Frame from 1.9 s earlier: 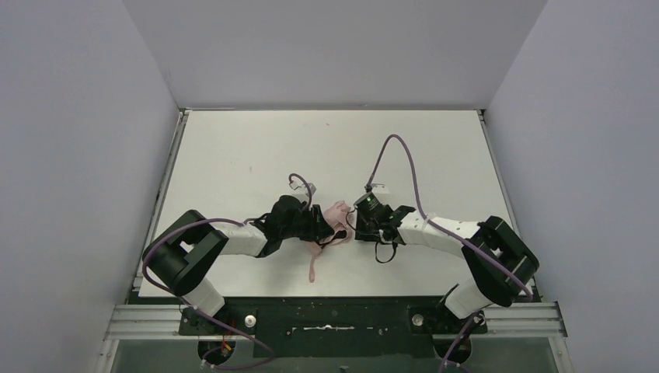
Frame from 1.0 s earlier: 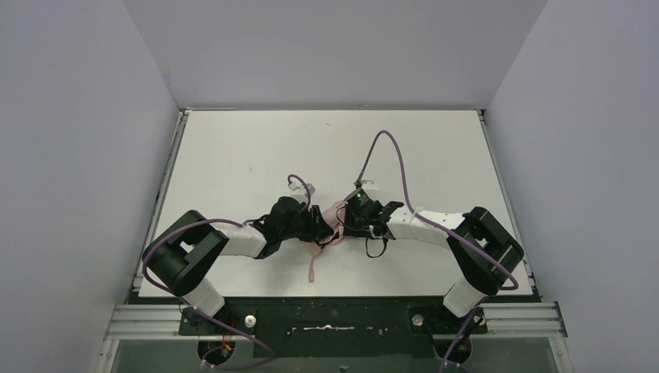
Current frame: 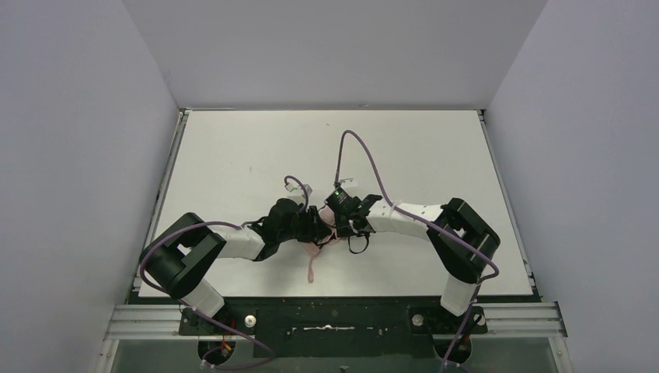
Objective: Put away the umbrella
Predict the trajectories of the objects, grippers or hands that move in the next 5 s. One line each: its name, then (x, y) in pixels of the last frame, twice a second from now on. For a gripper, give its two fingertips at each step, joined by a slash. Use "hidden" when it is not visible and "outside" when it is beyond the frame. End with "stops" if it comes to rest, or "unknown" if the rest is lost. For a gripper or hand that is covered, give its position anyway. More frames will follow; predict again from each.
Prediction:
pink folded umbrella: (324, 229) (324, 229) (323, 229) (322, 228) (315, 223) stops
robot's left gripper: (320, 230)/(327, 230) (320, 230)/(327, 230) (317, 231)/(324, 231) (315, 233)/(323, 234) (304, 224)/(312, 225) stops
robot's right gripper: (344, 233)/(349, 232) (344, 233)/(344, 233) (351, 232)/(351, 232) (358, 238)/(358, 238) (375, 250)/(375, 250) (356, 225)/(362, 225) (340, 227)/(347, 227) (335, 226)/(342, 226) (330, 228)/(338, 227) stops

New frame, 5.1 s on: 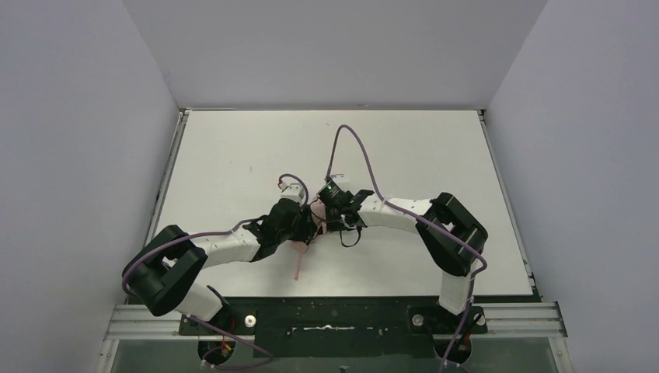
pink folded umbrella: (312, 223) (317, 227) (320, 229) (325, 228) (328, 229) (331, 231) (333, 232) (333, 232) (338, 235) stops
robot's left gripper: (304, 226)/(312, 227) (309, 229)/(316, 230) (311, 231)/(319, 233) (316, 230)/(324, 232) (321, 230)/(329, 233) (324, 230)/(332, 233) (326, 230)/(333, 233) (326, 230)/(333, 234) (332, 235)/(339, 240) (335, 238)/(340, 242) (337, 238)/(342, 243)
robot's right gripper: (335, 227)/(335, 227) (349, 232)/(349, 232) (354, 229)/(354, 229) (355, 223)/(355, 223) (349, 215)/(349, 215) (345, 212)/(345, 212) (343, 210)/(343, 210) (338, 206)/(341, 208) (341, 197)/(343, 199) (368, 200)/(371, 201) (347, 218)/(347, 218)

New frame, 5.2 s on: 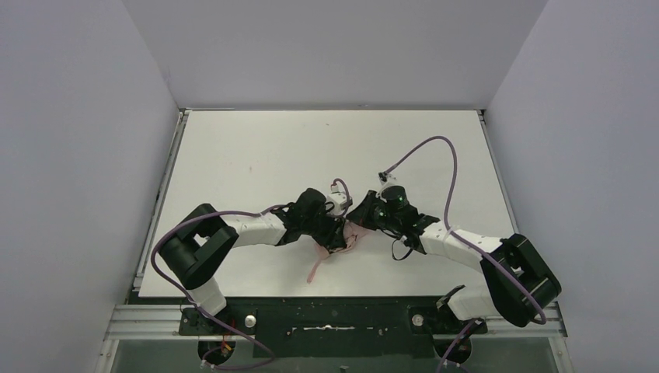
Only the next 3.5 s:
pink folded umbrella: (343, 238) (342, 237) (339, 232) (339, 231) (339, 230) (340, 225) stops
robot's left gripper: (337, 238)/(342, 243) (336, 239)/(341, 243) (321, 212)/(335, 228) (298, 218)/(304, 220) (301, 245)/(301, 245) (306, 225)/(306, 225) (261, 190)/(286, 192) (233, 206)/(261, 205)
robot's right gripper: (349, 216)/(349, 216) (346, 214)/(346, 214) (375, 198)/(380, 199) (380, 202)/(384, 202) (370, 220)/(372, 220) (368, 222)/(372, 221) (398, 184)/(414, 184) (401, 184)/(432, 186)

